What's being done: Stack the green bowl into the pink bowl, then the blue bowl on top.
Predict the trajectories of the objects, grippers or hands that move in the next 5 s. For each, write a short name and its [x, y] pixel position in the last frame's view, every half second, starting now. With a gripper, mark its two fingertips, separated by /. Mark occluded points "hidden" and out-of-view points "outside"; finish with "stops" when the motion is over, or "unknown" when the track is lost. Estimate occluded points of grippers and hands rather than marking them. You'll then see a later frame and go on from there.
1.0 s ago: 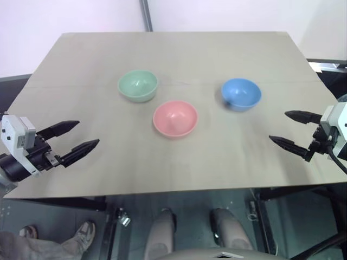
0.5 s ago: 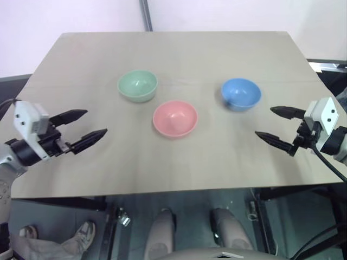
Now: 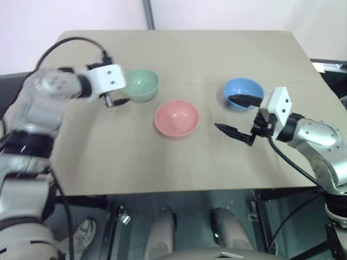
pink bowl: [175, 119] [175, 119] [175, 119] [175, 119] [175, 119] [175, 119] [175, 119] [175, 119] [179, 115] [168, 128] [168, 127]
left gripper: [121, 83]/[131, 99] [137, 85]/[140, 103] [138, 88]/[141, 108] [148, 94]/[147, 116] [168, 105]/[159, 128] [167, 125]/[152, 135] [163, 132]/[161, 138] [169, 124]/[160, 139] [168, 133]/[164, 135] [153, 136]/[151, 143] [134, 103]/[131, 120]
right gripper: [228, 97]/[214, 123] [223, 98]/[209, 125] [225, 98]/[209, 125] [223, 104]/[210, 132] [222, 116]/[212, 145] [224, 117]/[213, 146] [224, 115]/[213, 144] [224, 114]/[213, 142] [224, 114]/[213, 142] [223, 114]/[213, 143] [222, 112]/[211, 141]

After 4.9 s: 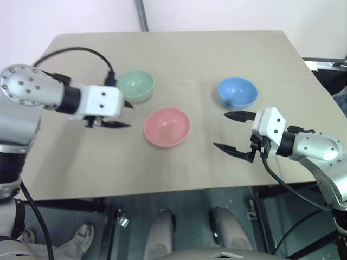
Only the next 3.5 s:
green bowl: [135, 86] [137, 86] [136, 79] [160, 114] [167, 127] stops
blue bowl: [239, 94] [241, 94] [241, 94] [240, 94] [236, 93] [233, 93] [225, 81] [169, 97]
left gripper: [134, 107]/[132, 126] [134, 88]/[128, 99] [136, 93]/[133, 98] [157, 111]/[149, 125] [147, 102]/[149, 122] [128, 106]/[138, 131] [127, 110]/[140, 134] [125, 121]/[132, 144]
right gripper: [223, 114]/[213, 143] [216, 104]/[205, 134] [216, 102]/[204, 132] [220, 103]/[209, 132] [230, 94]/[218, 118] [230, 100]/[221, 113] [222, 95]/[213, 101] [174, 113]/[165, 125]

